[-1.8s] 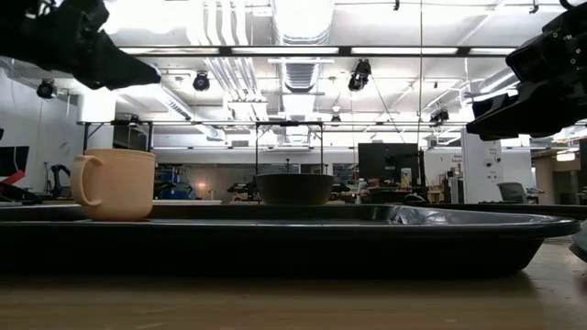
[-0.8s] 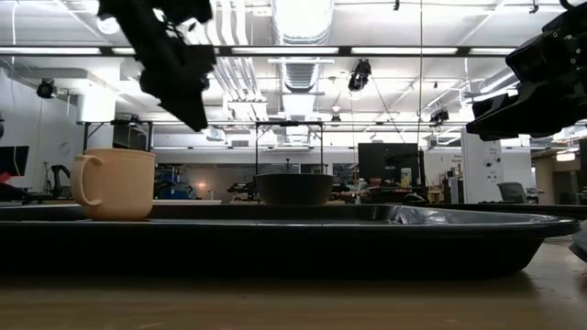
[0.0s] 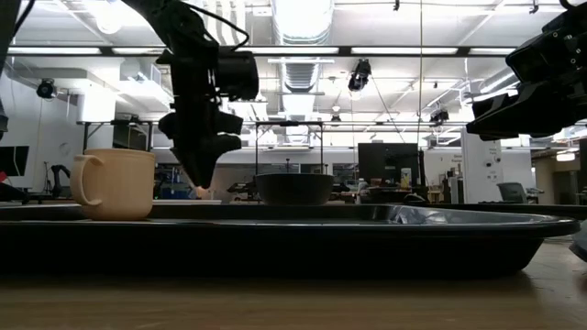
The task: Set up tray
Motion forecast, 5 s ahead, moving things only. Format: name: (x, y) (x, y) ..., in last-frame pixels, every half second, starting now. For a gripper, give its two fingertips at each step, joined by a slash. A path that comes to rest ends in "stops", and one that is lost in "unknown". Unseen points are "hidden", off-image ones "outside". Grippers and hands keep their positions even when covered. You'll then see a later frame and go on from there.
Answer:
white plate: (171, 204) (171, 204) (171, 204) (171, 204) (173, 203) (180, 196) (196, 176) (215, 141) (245, 119) (254, 118) (263, 117)
robot's left gripper: (196, 191)/(202, 194) (194, 195)/(201, 198) (190, 206)/(197, 209) (183, 215)/(190, 219) (185, 219)/(185, 219) (204, 204)/(204, 204) (225, 169)/(225, 169) (241, 130)/(241, 130) (257, 96)/(257, 96) (262, 98)/(262, 98) (263, 80)/(263, 80)

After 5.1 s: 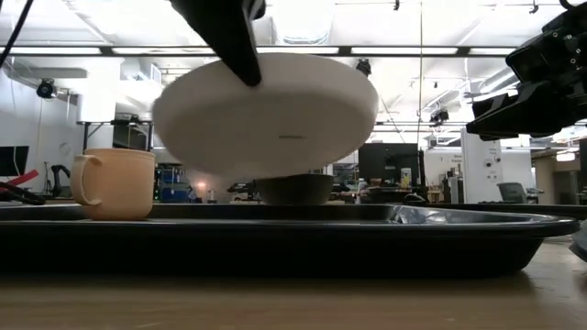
white plate: (265, 116) (201, 123) (138, 130) (108, 162) (78, 193) (75, 209) (73, 218) stops
robot's left gripper: (251, 80)/(251, 80) (173, 74)/(173, 74) (56, 84)/(56, 84) outside outside outside outside outside (207, 59)/(202, 51) (233, 53)/(230, 44) (193, 57)/(188, 46)

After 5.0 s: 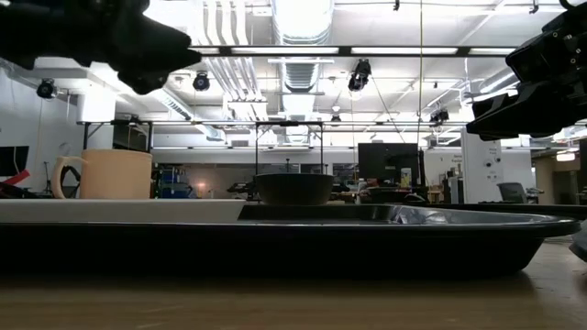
robot's left gripper: (193, 57)/(188, 46) (167, 32)/(159, 19) (132, 8)/outside (129, 21)/(117, 8) (127, 56)/(114, 45) (129, 70)/(117, 60) (129, 98)/(118, 89) stops
robot's right gripper: (473, 130)/(467, 132) (473, 130)/(467, 132) (473, 130)/(467, 132) (473, 130)/(467, 132) (473, 130)/(467, 132) (473, 130)/(467, 132) (468, 114)/(462, 116) (467, 113)/(461, 115) (454, 52)/(449, 55) (431, 78)/(425, 84) (398, 105)/(392, 106)

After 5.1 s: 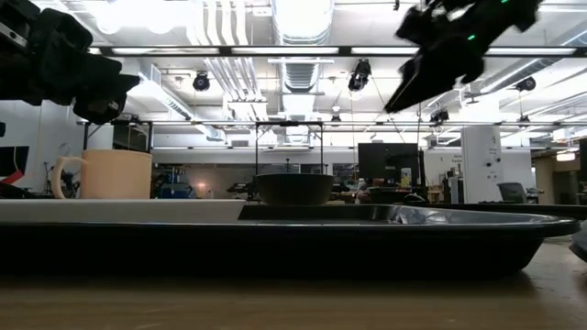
dark green bowl: (294, 189) (294, 189) (294, 189) (299, 189) (304, 190) (301, 182) (280, 160) (247, 130) (197, 119) (148, 122) (116, 131)
robot's right gripper: (388, 114)/(383, 115) (329, 139)/(325, 138) (294, 166)/(292, 166) (296, 187)/(297, 184) (295, 192)/(297, 191) (294, 189)/(294, 189) (270, 152)/(270, 152) (247, 120)/(247, 120) (188, 109)/(188, 109) (149, 105)/(149, 105) (115, 112)/(115, 112)

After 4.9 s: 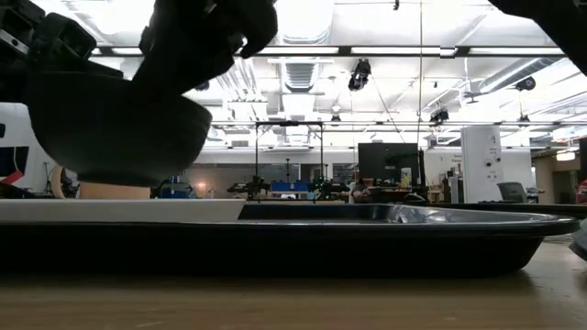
dark green bowl: (117, 128) (111, 142) (104, 157) (93, 163) (87, 165) stops
robot's right gripper: (120, 112)/(120, 112) (99, 147)/(99, 147) (101, 151)/(101, 151) (87, 142)/(88, 143) (80, 121)/(84, 125) (103, 71)/(109, 83) (198, 45)/(200, 63) outside/(336, 24) outside outside outside

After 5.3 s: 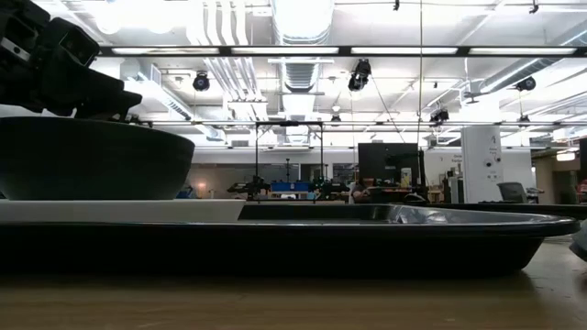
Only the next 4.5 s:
gray cloth napkin: (581, 242) (581, 242) (583, 239) (578, 214) (545, 161) (457, 117) (452, 150) (459, 172) (449, 182) (445, 188)
robot's right gripper: outside outside outside outside outside (465, 9)/(465, 9) (368, 83)/(368, 83) (404, 143)/(404, 143) (391, 160)/(391, 160) (384, 156)/(392, 166)

